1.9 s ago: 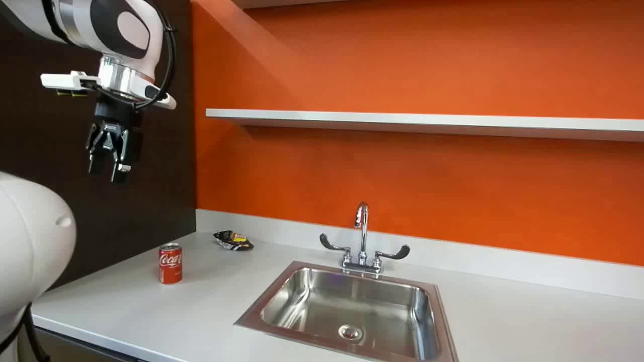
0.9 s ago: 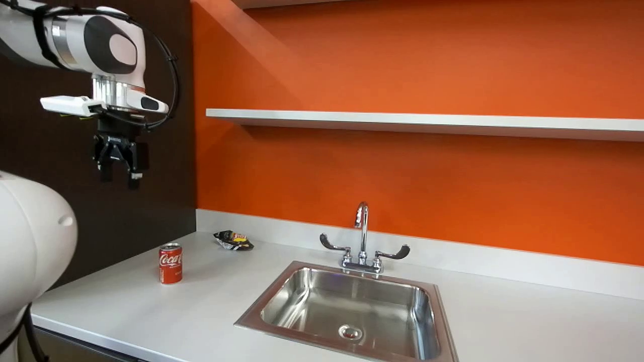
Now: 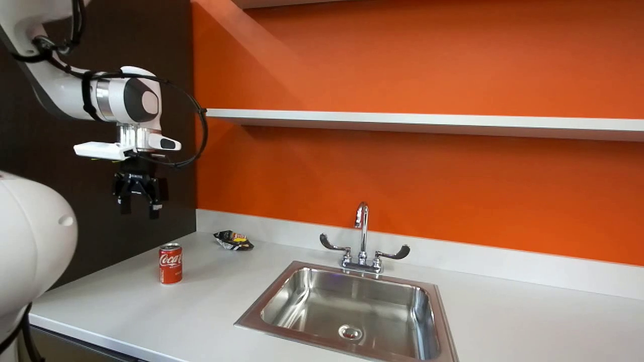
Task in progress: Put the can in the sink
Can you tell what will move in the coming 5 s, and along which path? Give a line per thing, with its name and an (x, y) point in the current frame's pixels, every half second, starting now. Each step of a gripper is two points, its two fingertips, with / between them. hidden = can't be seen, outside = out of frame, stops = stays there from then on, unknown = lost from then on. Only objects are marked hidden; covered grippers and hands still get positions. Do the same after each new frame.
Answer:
gripper: (156, 217)/(128, 212) (162, 230)/(137, 225) (167, 239)/(142, 232) (170, 246)/(147, 239) (177, 247)/(154, 240) (179, 251)/(157, 244) (181, 253)/(160, 246) (182, 256)/(161, 249) (180, 256)/(159, 249) (178, 258)/(161, 252) (176, 259)/(163, 254)

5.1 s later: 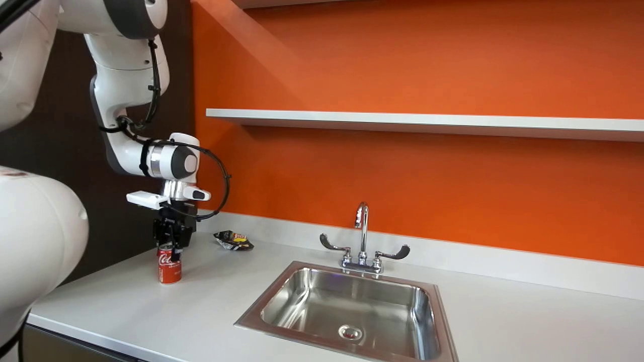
red Coca-Cola can: (169, 263) (169, 248) (183, 242) (218, 249) (253, 257) (278, 259) (290, 259) (300, 275) (305, 297) (306, 309) (307, 315)
gripper: (176, 259)/(163, 254) (175, 245)/(162, 241) (183, 230)/(170, 226) (215, 237)/(204, 230) (257, 254)/(247, 243) (281, 261)/(274, 247) (292, 261)/(287, 247) (303, 277)/(298, 263) (307, 298)/(302, 284) (309, 310)/(303, 296) (309, 318)/(303, 304)

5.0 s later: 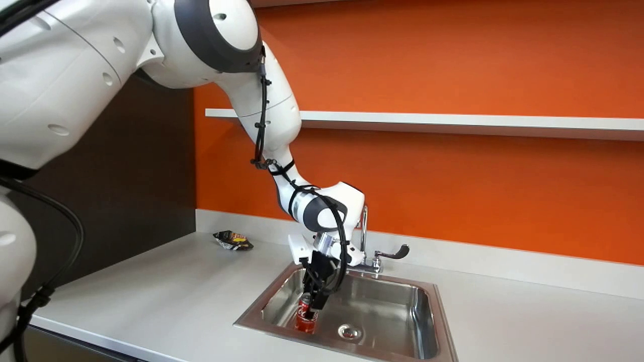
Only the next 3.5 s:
gripper: (309, 318)/(303, 304) (308, 324)/(303, 310) (311, 324)/(303, 304) (311, 314)/(302, 295) (299, 299)/(289, 281) (275, 286)/(259, 271) (243, 277)/(223, 264) (227, 264)/(199, 254)

